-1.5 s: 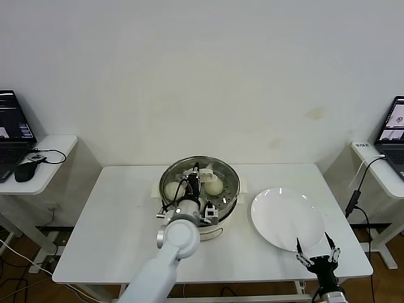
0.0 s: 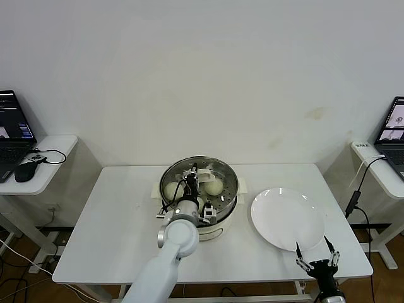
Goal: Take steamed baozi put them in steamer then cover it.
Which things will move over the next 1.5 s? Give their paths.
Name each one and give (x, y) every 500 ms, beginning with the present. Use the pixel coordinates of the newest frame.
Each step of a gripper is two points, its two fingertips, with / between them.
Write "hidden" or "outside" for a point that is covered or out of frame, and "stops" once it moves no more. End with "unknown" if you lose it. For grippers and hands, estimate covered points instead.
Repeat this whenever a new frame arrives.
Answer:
robot's left gripper: (197, 163)/(197, 164) (196, 160)/(198, 172) (176, 177)/(189, 196) (132, 214)/(162, 224)
robot's right gripper: (326, 237)/(299, 242) (325, 238)/(298, 243) (322, 240)/(295, 246) (312, 242)/(287, 250)

